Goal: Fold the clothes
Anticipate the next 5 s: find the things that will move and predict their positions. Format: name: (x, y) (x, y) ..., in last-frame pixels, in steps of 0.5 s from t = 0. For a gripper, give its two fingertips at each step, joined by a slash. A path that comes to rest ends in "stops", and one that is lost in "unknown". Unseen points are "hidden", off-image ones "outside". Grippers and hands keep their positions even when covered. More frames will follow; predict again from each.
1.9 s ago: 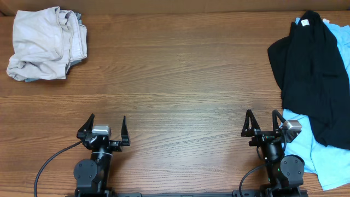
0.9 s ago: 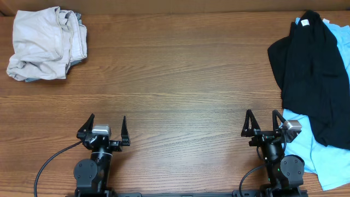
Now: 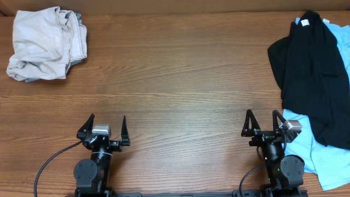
robot's left gripper: (93, 115)/(123, 117) (100, 113)/(130, 117) (106, 111)/(135, 119) (96, 85)/(129, 92) (102, 65)/(131, 70) (105, 67)/(133, 71) (104, 67)/(132, 71) (108, 70)/(134, 73) (109, 71)/(135, 73) (109, 71)/(135, 73) (106, 59)/(132, 62)
robot's right gripper: (249, 110)/(274, 111) (248, 110)/(273, 109) (246, 111)/(273, 105) (262, 82)/(296, 81) (248, 44)/(280, 46) (251, 47)/(281, 51) (309, 53)/(335, 66) (295, 78)/(313, 88) (314, 87)/(329, 100) (313, 98)/(315, 100) (310, 89)/(310, 89)

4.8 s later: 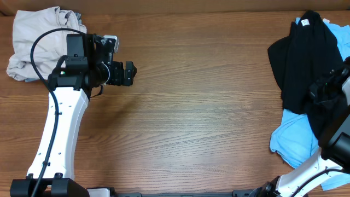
black t-shirt: (318, 81) (304, 74) (265, 83) (227, 91) (189, 100) (189, 100) (189, 100) (192, 92) (201, 86) (223, 83) (263, 101)
robot's left gripper: (109, 67)/(134, 70) (88, 46)/(117, 47) (54, 52)/(86, 48) (56, 54)/(88, 51) (104, 51)/(129, 56) (106, 58)/(130, 61) (101, 59)/(126, 62) (98, 53)/(124, 56) (90, 31)/(119, 35) (76, 13)/(110, 18) outside
robot's right gripper: (310, 97)/(311, 97) (288, 73)/(288, 73) (185, 90)/(187, 90) (229, 88)/(231, 88) (240, 55)/(253, 58) (203, 62)/(213, 65) (202, 73)/(202, 74) (202, 40)/(202, 40) (221, 32)/(221, 32) (255, 35)/(255, 35) (313, 29)/(313, 29)

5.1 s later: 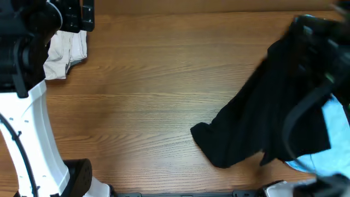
black t-shirt: (271, 105) (206, 99) (188, 104) (188, 104) (188, 104) (188, 104) (188, 104) (188, 103) (189, 92) (187, 71) (177, 69)
robot's left gripper: outside outside outside (126, 14)/(150, 32) (179, 57)/(191, 75) (186, 77)/(194, 90) (187, 84)/(193, 94) (186, 92)/(186, 92) (181, 42)/(181, 42) outside outside
robot's right gripper: (287, 20)/(287, 20) (156, 46)/(157, 46) (134, 77)/(146, 72) (249, 27)/(267, 32) (262, 27)/(281, 33) (263, 27)/(283, 33) (263, 27)/(283, 33) (263, 27)/(283, 33) (260, 28)/(277, 33) (214, 59)/(230, 60) (184, 74)/(201, 69)

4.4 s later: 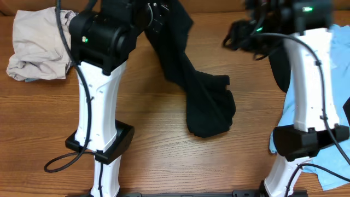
black t-shirt: (189, 71) (179, 69) (169, 67) (159, 66) (156, 64) (152, 62) (147, 56) (142, 51) (143, 50) (147, 48) (168, 28)
robot's right gripper: (223, 49)/(239, 52) (188, 70)/(204, 67) (180, 92)/(196, 87) (188, 109)/(199, 105) (194, 116)/(201, 114) (203, 106)/(207, 105) (210, 90)/(215, 89) (207, 84)/(214, 82) (209, 79)/(218, 77) (221, 76)/(221, 76) (282, 15)/(282, 15)

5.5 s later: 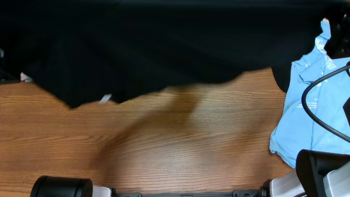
black t-shirt: (159, 39) (167, 63) (163, 38) (157, 48) (145, 65) (172, 63) (176, 14) (176, 15) (178, 38) (177, 46) (175, 77)
robot's left gripper: outside outside outside outside outside outside outside outside (103, 31)/(104, 31) (98, 54)/(98, 54) (90, 95)/(90, 95)
robot's right gripper: (331, 9)/(331, 9) (312, 18)/(312, 18) (303, 23)/(303, 23) (303, 23)/(303, 23) (329, 39)/(329, 39) outside outside (282, 1)/(282, 1) (273, 35)/(273, 35) (277, 47)/(277, 47) (273, 104)/(273, 104)

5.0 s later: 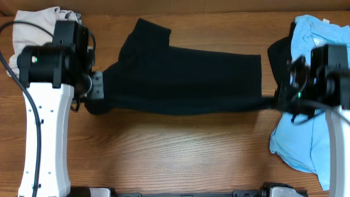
black t-shirt: (175, 77) (175, 85) (175, 92) (175, 92) (175, 92) (175, 92) (175, 92) (175, 90) (175, 86) stops
robot's left gripper: (90, 95)/(90, 95) (92, 116)/(97, 115) (102, 92)/(102, 92) (123, 110)/(133, 111) (133, 115)/(141, 117) (135, 112)/(145, 116) (141, 119)/(142, 119) (136, 101)/(136, 101) (132, 83)/(132, 83) (123, 78)/(134, 81) (92, 83)/(103, 80)
robot's right gripper: (273, 104)/(273, 104) (265, 136)/(265, 136) (261, 122)/(261, 122) (260, 121)/(260, 121) (263, 121)/(263, 121) (263, 121)/(263, 121) (263, 121)/(263, 121) (263, 121)/(263, 121) (263, 120)/(263, 120) stops

